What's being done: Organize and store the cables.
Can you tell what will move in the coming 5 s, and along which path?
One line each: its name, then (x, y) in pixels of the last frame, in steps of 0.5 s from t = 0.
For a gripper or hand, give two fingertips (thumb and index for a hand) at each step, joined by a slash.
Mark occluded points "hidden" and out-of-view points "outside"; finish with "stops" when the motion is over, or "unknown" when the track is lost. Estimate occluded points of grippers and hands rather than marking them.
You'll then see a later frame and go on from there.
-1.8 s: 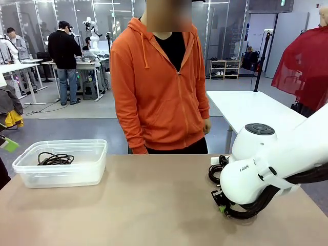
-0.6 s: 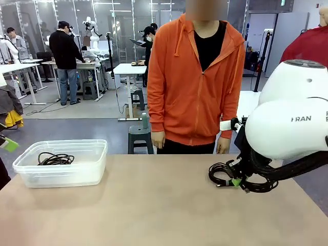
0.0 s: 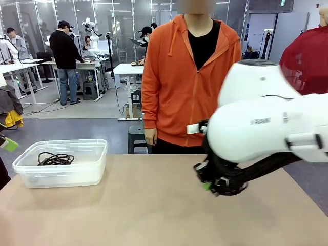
coiled black USB cable: (228, 181) (188, 195) (162, 206) (160, 209) (161, 211) stops
hand on the left: (156, 142)/(153, 145) (137, 144)/(135, 148) (122, 146)/(120, 150) (124, 148)/(121, 152) (135, 151)/(132, 154) (141, 151)/(138, 154) stops
hand on the right: (209, 147)/(212, 150) (191, 139)/(195, 142) (179, 138)/(182, 141) (179, 145)/(182, 148) (187, 148)/(190, 152) (191, 150)/(194, 153) (192, 150)/(196, 153) (192, 150)/(195, 153) stops
robot's left gripper: (13, 148)/(4, 130) (13, 148)/(4, 130) (13, 148)/(4, 130) (13, 148)/(4, 130) (13, 148)/(4, 130) (13, 148)/(4, 130) (13, 148)/(4, 130) (13, 148)/(4, 130) (35, 146)/(20, 134) (80, 155)/(58, 149) (98, 166)/(82, 154)
robot's right gripper: (210, 188)/(205, 189) (159, 200)/(154, 201) (144, 213)/(138, 214) (144, 216)/(139, 217) (149, 213)/(140, 213) (154, 209)/(136, 210) (159, 199)/(133, 200) (159, 200)/(133, 201) (174, 190)/(150, 194) (223, 174)/(205, 182) (258, 156)/(243, 166)

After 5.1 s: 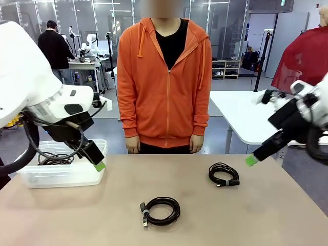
robot's left gripper: (102, 168)/(86, 156) (123, 183)/(106, 176) (141, 189)/(122, 185) (140, 188)/(122, 184) (149, 196)/(129, 192) (165, 204)/(141, 203) (165, 202)/(141, 199) (165, 202)/(142, 199) (163, 199)/(137, 200) (158, 193)/(131, 193) (156, 195)/(130, 193)
robot's right gripper: (264, 152)/(250, 162) (305, 136)/(292, 152) (304, 117)/(291, 132) stops

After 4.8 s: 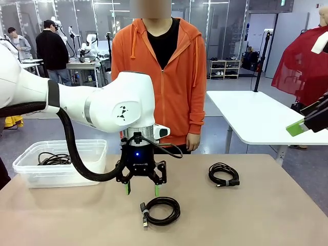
coiled black USB cable: (161, 212) (161, 212) (161, 212) (161, 212) (161, 212) (161, 212) (161, 213) (161, 203) (158, 188) (146, 173) (128, 159)
robot's left gripper: (157, 194)/(130, 192) (158, 202)/(133, 199) (158, 208)/(134, 207) (159, 211)/(135, 210) (158, 213)/(134, 213) (147, 215)/(146, 215) (149, 214)/(144, 214) (149, 208)/(145, 208) (144, 183)/(139, 182) (143, 181)/(138, 180) (143, 180)/(138, 180)

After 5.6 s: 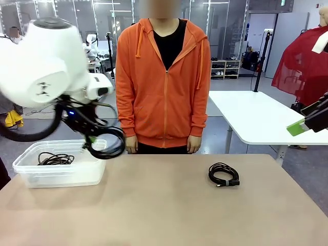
coiled black USB cable: (106, 142) (80, 135) (79, 134) (76, 132) (80, 141) (84, 151) (84, 164) (84, 170) stops
robot's left gripper: (94, 140)/(90, 139) (66, 133)/(61, 132) (68, 133)/(64, 132) (64, 130)/(59, 129) (70, 141)/(67, 141) (72, 152)/(69, 152) (76, 161)/(69, 160) (79, 159)/(65, 158) (82, 158)/(63, 157) stops

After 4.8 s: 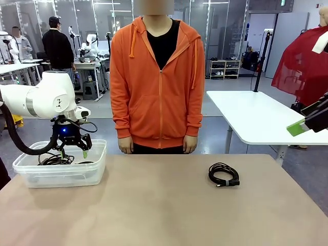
robot's left gripper: (84, 157)/(64, 157) (84, 157)/(64, 157) (84, 157)/(64, 157) (81, 146)/(60, 144) (64, 142)/(45, 138) (47, 148)/(29, 137) stops
robot's right gripper: (304, 116)/(291, 131) (304, 116)/(291, 131) (304, 116)/(291, 131) (304, 116)/(291, 131) (304, 116)/(291, 131) (304, 116)/(291, 131) (304, 116)/(291, 131) (304, 116)/(291, 131) (305, 114)/(292, 130) (301, 120)/(301, 144) (282, 132)/(297, 157)

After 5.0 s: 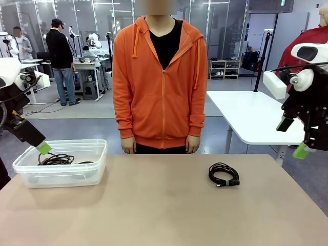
robot's left gripper: (46, 151)/(29, 139) (39, 148)/(23, 135) outside outside outside stops
robot's right gripper: (282, 132)/(297, 157) (286, 134)/(301, 158) (273, 140)/(285, 155) (255, 152)/(269, 168) (236, 169)/(248, 185) (232, 172)/(243, 187) (231, 168)/(240, 184) (229, 174)/(235, 190) (228, 175)/(233, 190) (226, 176)/(232, 190) (228, 183)/(229, 186)

